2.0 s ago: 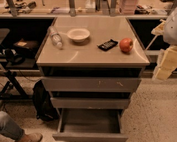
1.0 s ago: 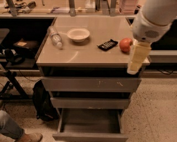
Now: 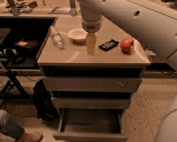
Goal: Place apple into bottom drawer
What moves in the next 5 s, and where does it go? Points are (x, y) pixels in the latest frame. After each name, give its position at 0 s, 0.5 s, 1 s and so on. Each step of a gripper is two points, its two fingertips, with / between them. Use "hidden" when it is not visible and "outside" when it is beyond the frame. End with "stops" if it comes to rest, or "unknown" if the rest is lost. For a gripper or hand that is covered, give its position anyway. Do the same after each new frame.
robot gripper: (91, 55)/(91, 27) (99, 54)/(99, 25) (122, 49)/(122, 17) (148, 33)/(147, 0) (156, 24)/(153, 0) (131, 31)/(129, 9) (124, 32)/(122, 11) (123, 41)/(122, 20) (122, 49)/(123, 30) (121, 52)/(121, 34) (122, 52)/(123, 35)

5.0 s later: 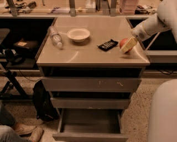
red apple: (126, 45) (126, 45) (126, 44) (126, 43) (135, 36) (144, 25) (145, 8) (141, 16) (134, 29) (138, 63) (141, 99)
robot gripper: (122, 52)/(123, 35) (121, 51)/(122, 36) (121, 50)/(122, 38) (121, 49)/(122, 40) (128, 43)/(131, 32) (135, 33)/(141, 17) (132, 19)/(141, 0) (129, 26)/(138, 5) (123, 40)/(132, 16) (126, 73)/(136, 50) (130, 106)/(140, 87)

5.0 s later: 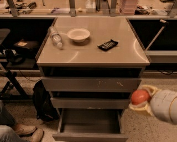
red apple: (141, 99) (137, 108) (133, 118) (130, 129) (130, 141) hidden hidden (115, 135) (106, 120) (108, 119) (111, 113)
robot gripper: (130, 106)/(140, 87) (127, 116)/(137, 97) (124, 126)/(133, 108) (122, 135)/(130, 120) (122, 141)/(130, 136) (121, 141)/(129, 141) (119, 141)/(128, 141) (108, 138)/(115, 129) (101, 126)/(107, 115) (103, 124)/(109, 113) (106, 118)/(111, 108)

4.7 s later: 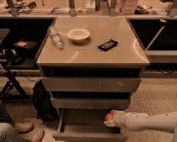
red apple: (110, 117) (111, 111) (111, 111) (111, 113) (112, 115) (113, 118) (116, 122) (113, 125) (112, 127) (111, 127) (110, 126)
robot gripper: (105, 123)/(111, 112) (106, 115)/(111, 106) (106, 114)/(111, 106) (107, 117)/(111, 108) (108, 118)/(112, 110) (109, 122)/(113, 114) (111, 126)/(115, 118) (108, 129)/(112, 121) (107, 131)/(110, 123) (107, 131)/(110, 123) (105, 130)/(108, 123)

